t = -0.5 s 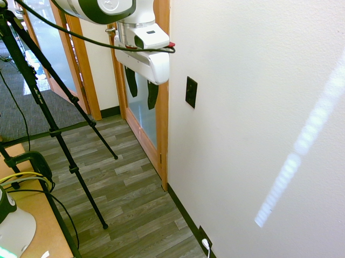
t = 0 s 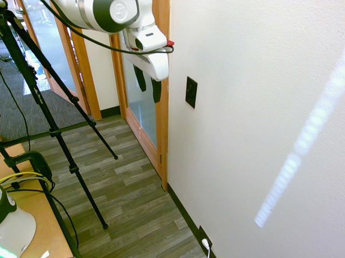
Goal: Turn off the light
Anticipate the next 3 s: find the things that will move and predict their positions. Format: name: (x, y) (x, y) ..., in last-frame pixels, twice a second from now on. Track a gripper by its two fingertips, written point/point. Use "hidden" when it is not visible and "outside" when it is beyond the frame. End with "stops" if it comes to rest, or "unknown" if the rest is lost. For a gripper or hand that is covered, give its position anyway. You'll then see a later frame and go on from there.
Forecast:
gripper: (159, 100)/(147, 90) (184, 96)/(174, 87) (193, 95)/(184, 86) (192, 90)/(186, 85) (190, 91)/(189, 89) (189, 95)/(189, 95) (188, 96)/(188, 96)

